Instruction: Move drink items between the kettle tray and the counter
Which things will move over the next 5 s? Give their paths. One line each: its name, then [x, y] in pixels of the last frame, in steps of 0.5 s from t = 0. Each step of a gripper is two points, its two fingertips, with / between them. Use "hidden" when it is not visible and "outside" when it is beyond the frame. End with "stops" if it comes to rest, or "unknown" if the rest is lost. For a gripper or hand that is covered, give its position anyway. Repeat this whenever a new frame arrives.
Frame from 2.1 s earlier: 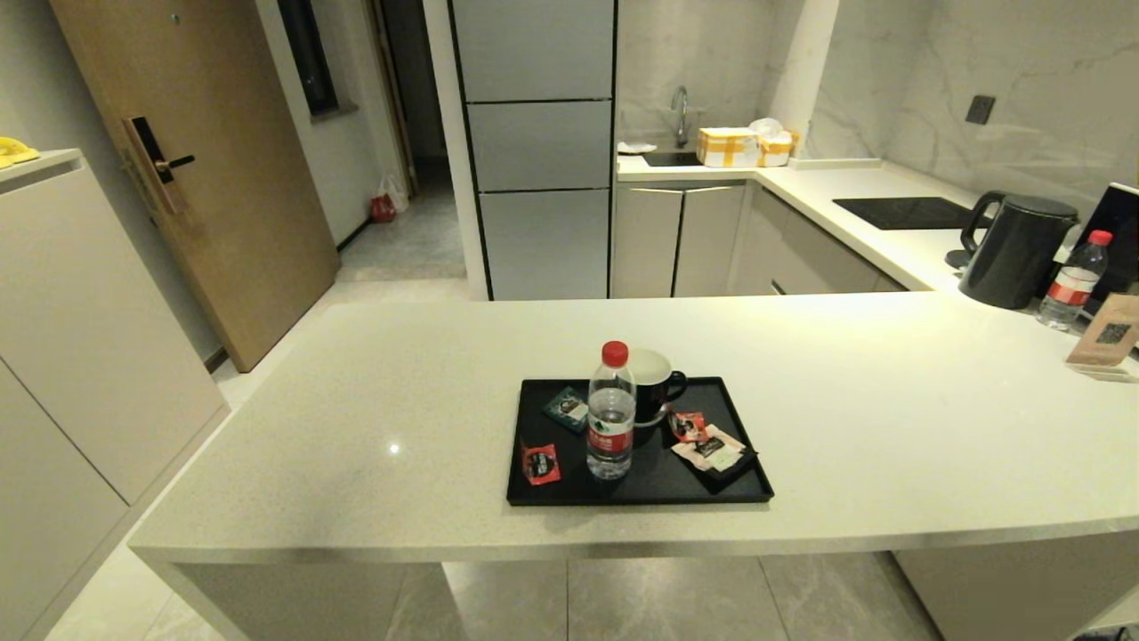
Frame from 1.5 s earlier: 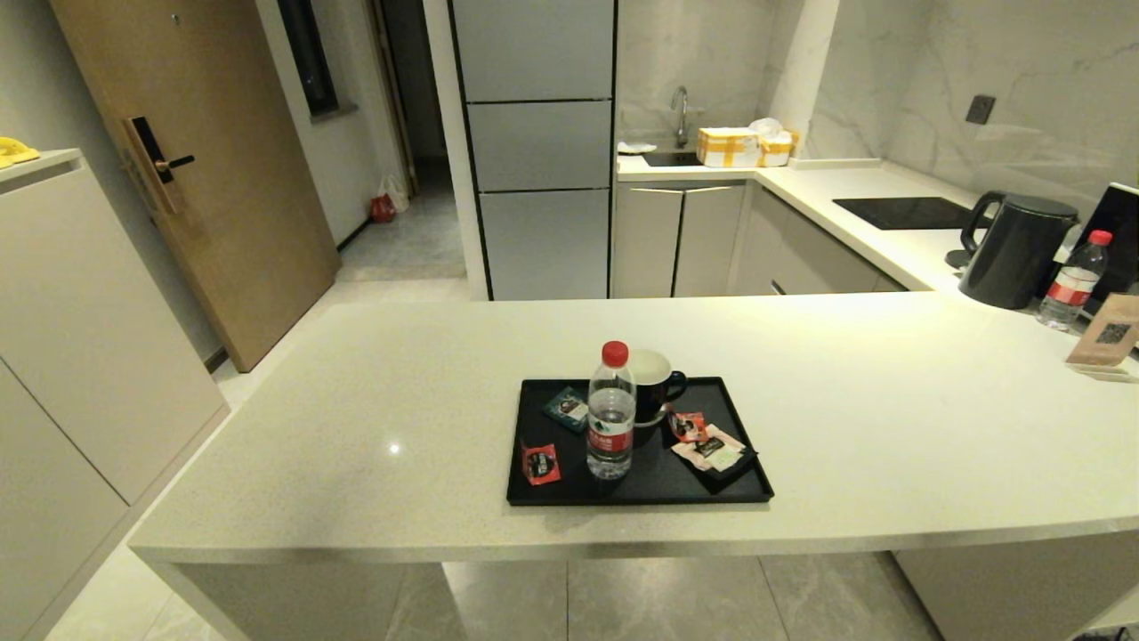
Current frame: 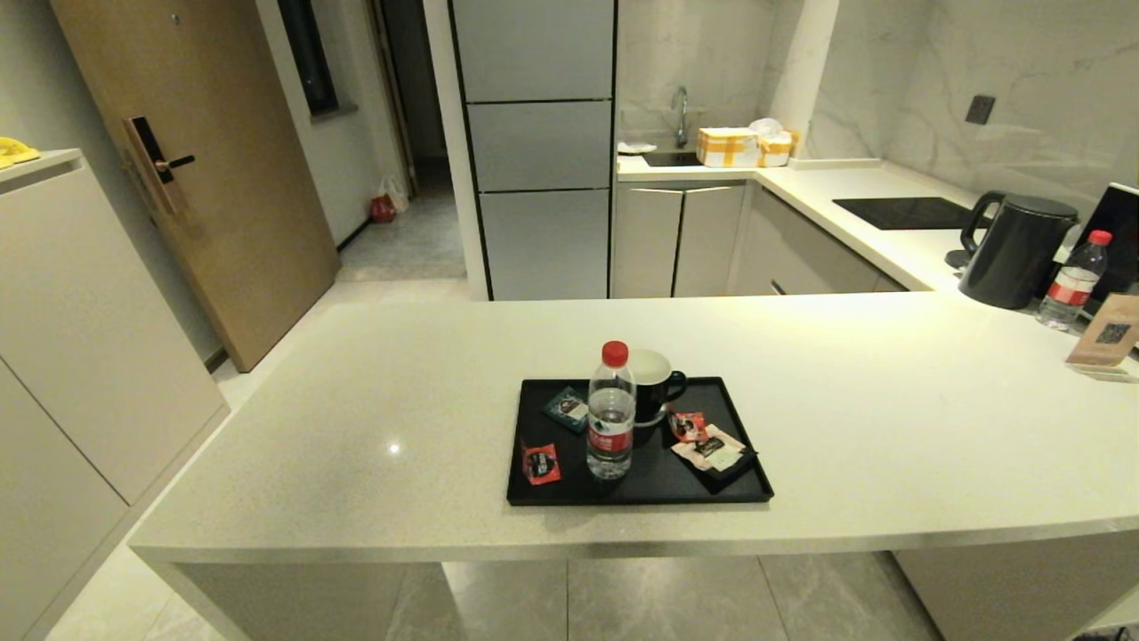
robot's left gripper: outside [177, 553]/[182, 554] [380, 500]/[383, 500] [456, 478]/[458, 478] [477, 469]/[497, 467] [482, 458]/[533, 450] [485, 450]/[548, 440] [486, 459]/[555, 451] [491, 458]/[559, 448] [500, 456]/[550, 447] [526, 453]/[529, 453]

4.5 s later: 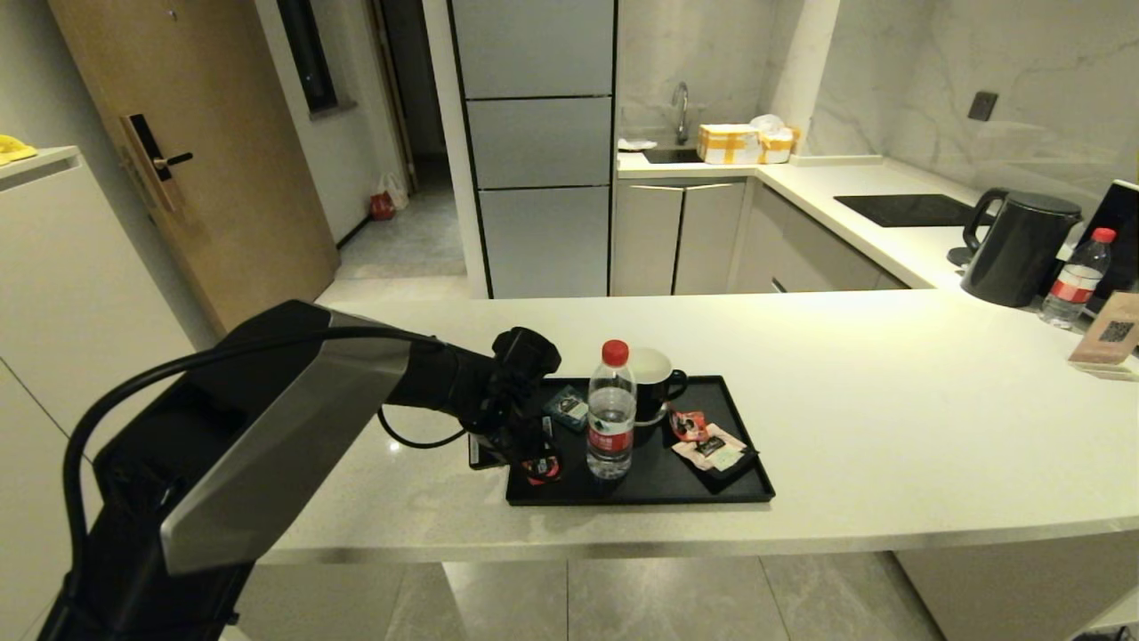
red tea packet: [541, 465] [542, 465] [536, 465] [450, 436] [429, 460] [415, 486] stops
robot's left gripper: [502, 456]/[549, 448] [526, 453]/[529, 453] [519, 449]/[522, 449] [433, 423]/[436, 423] [399, 454]/[405, 452] [384, 469]/[431, 456] [394, 448]/[459, 423] [419, 445]/[494, 419] [467, 442]/[513, 430] [550, 426]/[553, 425] [574, 410]/[579, 411]

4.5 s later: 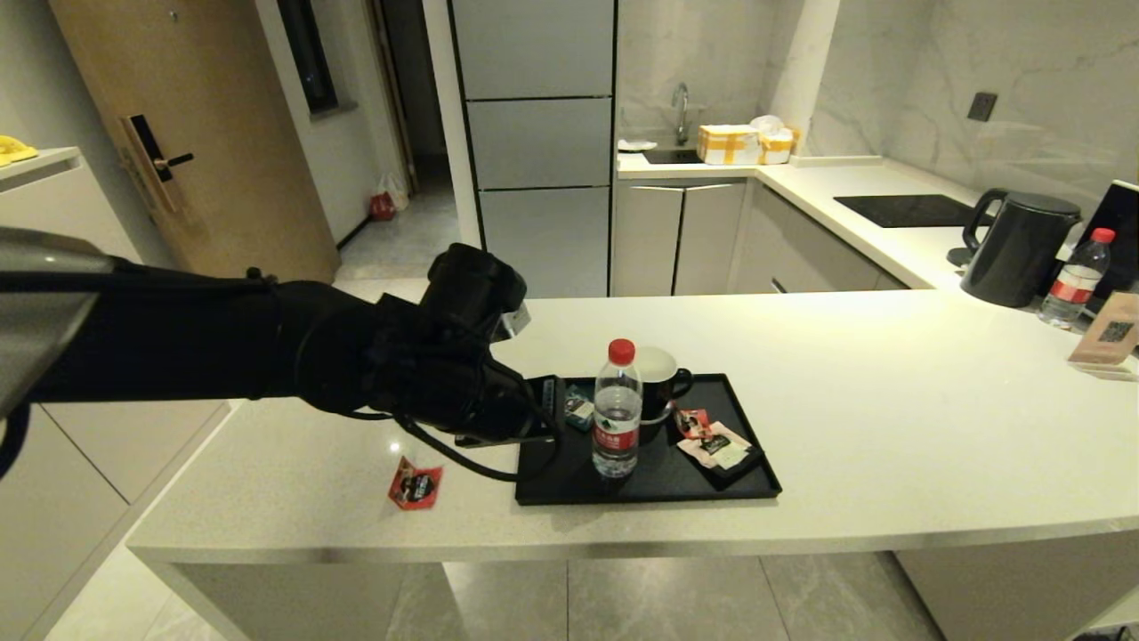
water bottle with red cap: [618, 411] [618, 411] [619, 411] [621, 411] [621, 411] [621, 411] [623, 412] [621, 410] [565, 368] [459, 341] [463, 360]
robot's left gripper: [553, 424]/[556, 423] [572, 410]/[579, 411] [548, 392]/[592, 400] [538, 404]/[595, 421] [557, 402]/[620, 426] [588, 399]/[650, 428] [601, 402]/[649, 424] [606, 405]/[637, 418] [534, 352]/[566, 356] [448, 345]/[480, 344] [453, 378]/[484, 378]

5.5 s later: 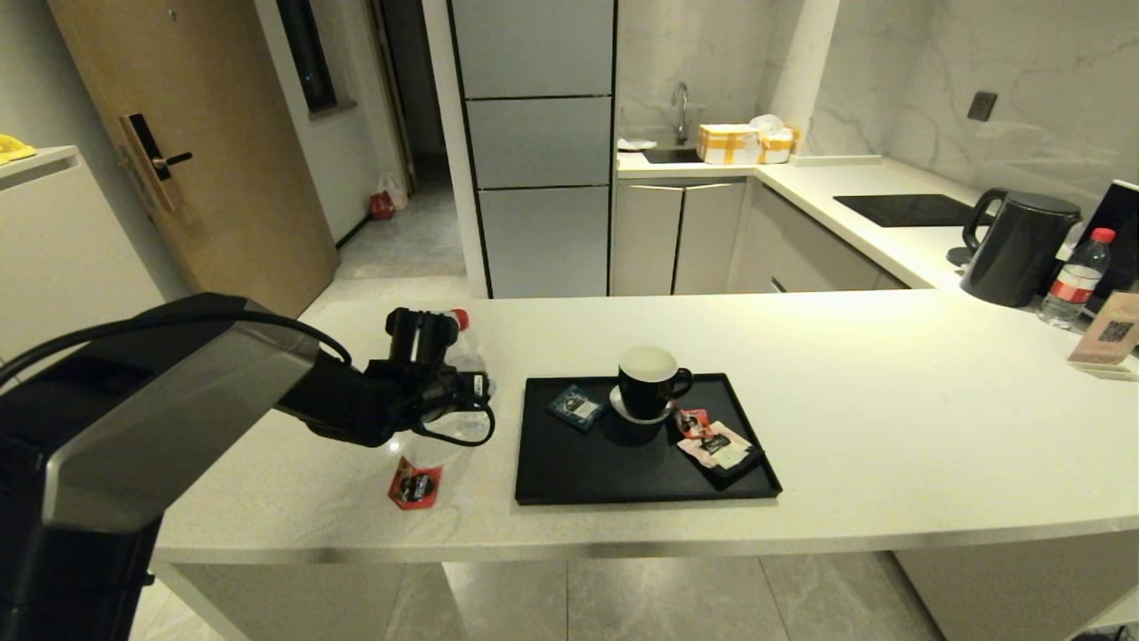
robot's left gripper: [443, 383]/[492, 383] [427, 385]/[489, 385] [386, 394]/[429, 394] [188, 418]/[193, 417] outside outside outside outside outside outside outside

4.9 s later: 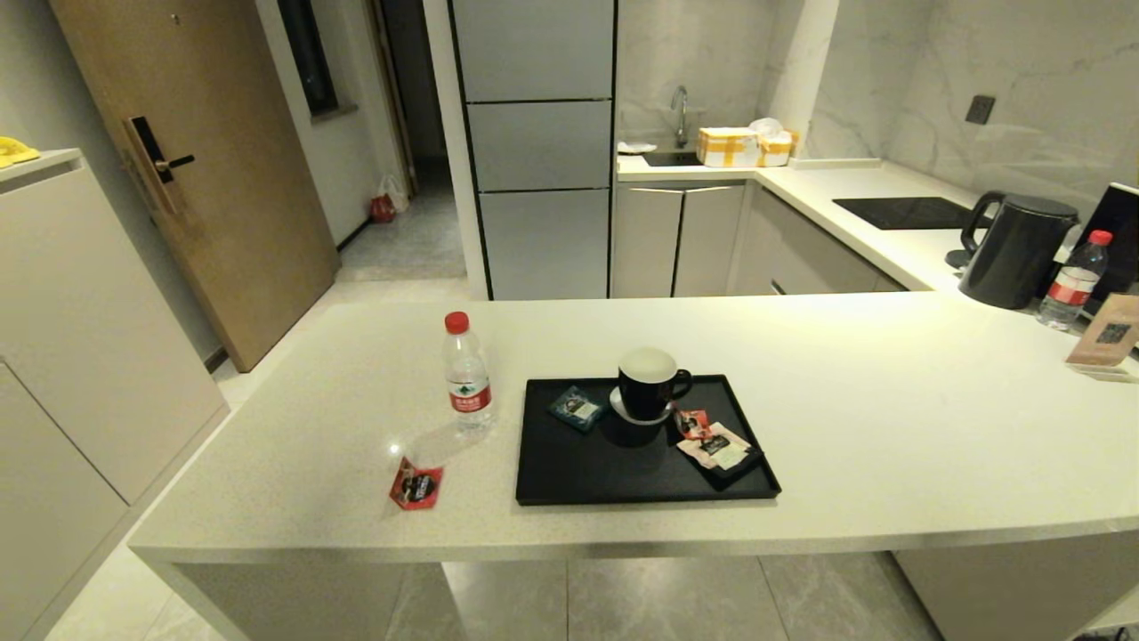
red tea packet: [415, 486] [415, 486] [415, 486] [415, 486] [415, 486] [415, 486] [416, 486] [418, 485] [452, 445] [503, 431] [555, 447]
robot's left gripper: outside [134, 625]/[138, 626] [306, 513]/[311, 513] [322, 485]/[373, 487] [344, 488]/[410, 495] [352, 478]/[423, 484] [373, 480]/[423, 484] [400, 481]/[403, 481] [418, 454]/[421, 453] [501, 385]/[504, 385] [570, 440]/[573, 441]

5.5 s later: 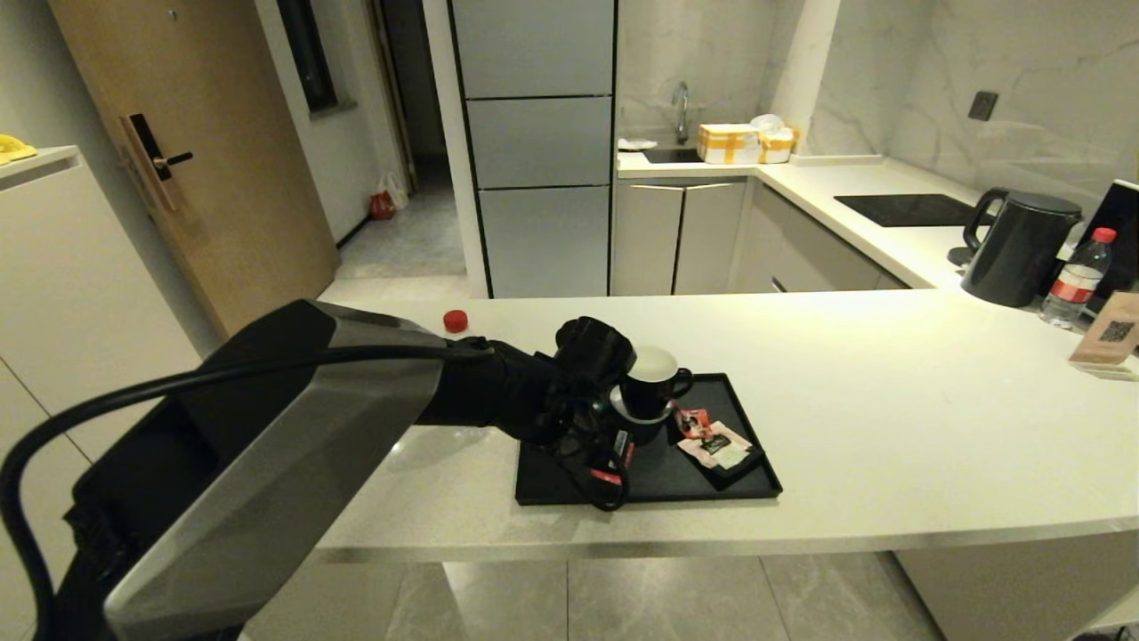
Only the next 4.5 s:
red tea packet: [610, 463] [630, 470] stops
robot's left gripper: [595, 446]/[598, 447] [617, 449]/[620, 450] [617, 451]/[620, 452] [601, 443]/[634, 453] [559, 429]/[617, 439] [401, 425]/[442, 423] [385, 413]/[388, 413] [436, 402]/[442, 402] [431, 393]/[476, 398] [435, 377]/[493, 382]

